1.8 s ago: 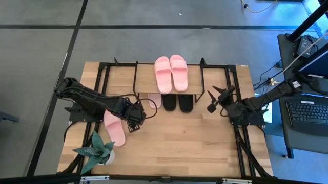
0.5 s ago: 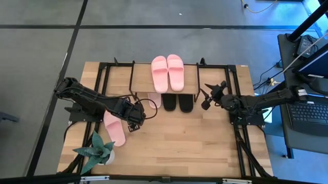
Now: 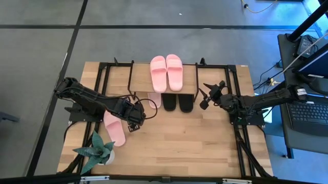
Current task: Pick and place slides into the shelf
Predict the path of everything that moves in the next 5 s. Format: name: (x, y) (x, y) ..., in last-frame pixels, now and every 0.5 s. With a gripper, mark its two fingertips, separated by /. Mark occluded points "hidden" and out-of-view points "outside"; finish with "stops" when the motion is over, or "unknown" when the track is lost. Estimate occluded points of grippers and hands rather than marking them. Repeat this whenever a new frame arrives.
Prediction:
pink slide: (114, 127) (114, 127) (114, 127) (114, 127) (114, 127) (114, 127) (116, 127) (128, 125) (143, 120) (144, 114) (144, 112)
pink slide: (154, 90) (154, 90) (154, 90) (154, 90) (154, 90) (154, 90) (154, 90) (154, 90) (154, 88) (155, 85) (155, 83)
robot's left gripper: (134, 112)/(136, 117) (132, 113)/(134, 118) (121, 120)/(124, 125) (112, 122)/(115, 126) (114, 121)/(117, 125) (110, 118)/(113, 122) (110, 119)/(110, 119) (123, 118)/(123, 118) (143, 111)/(143, 111) (143, 104)/(143, 104) (143, 105)/(143, 105)

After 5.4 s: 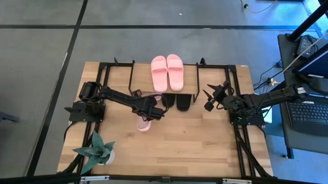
pink slide: (145, 112) (144, 105) (142, 101) (140, 101) stops
robot's left gripper: (142, 103)/(142, 103) (142, 95)/(142, 95) (139, 91)/(139, 91) (135, 92)/(136, 93) (135, 93)/(136, 94) (135, 93)/(137, 96) (138, 97)/(140, 101) (139, 115)/(139, 120) (140, 123)/(141, 128) (140, 120)/(141, 124) (141, 119)/(141, 123)

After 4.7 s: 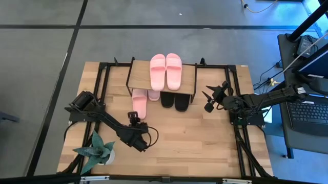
pink slide: (139, 101) (139, 100) (139, 95) (139, 91) (139, 87) (139, 82) stops
robot's left gripper: (141, 119)/(142, 123) (140, 119)/(141, 123) (138, 114)/(139, 117) (139, 107)/(140, 111) (138, 101)/(139, 104) (138, 98)/(139, 101) (138, 100)/(140, 103) (139, 107)/(141, 111) (140, 106)/(142, 110) (137, 97)/(139, 101) (129, 90)/(130, 94)
robot's right gripper: (202, 91)/(206, 86) (202, 91)/(206, 86) (202, 91)/(206, 86) (202, 91)/(206, 87) (203, 92)/(206, 87) (203, 92)/(206, 87) (203, 92)/(206, 87) (203, 92)/(206, 87) (203, 93)/(207, 88) (208, 95)/(211, 89) (216, 95)/(217, 89)

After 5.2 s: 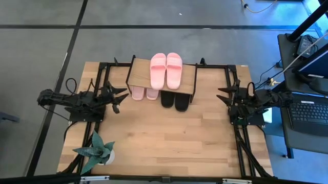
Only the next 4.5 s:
robot's right gripper: (217, 95)/(218, 89) (211, 98)/(212, 93) (209, 105)/(209, 99) (207, 108)/(207, 102) stops

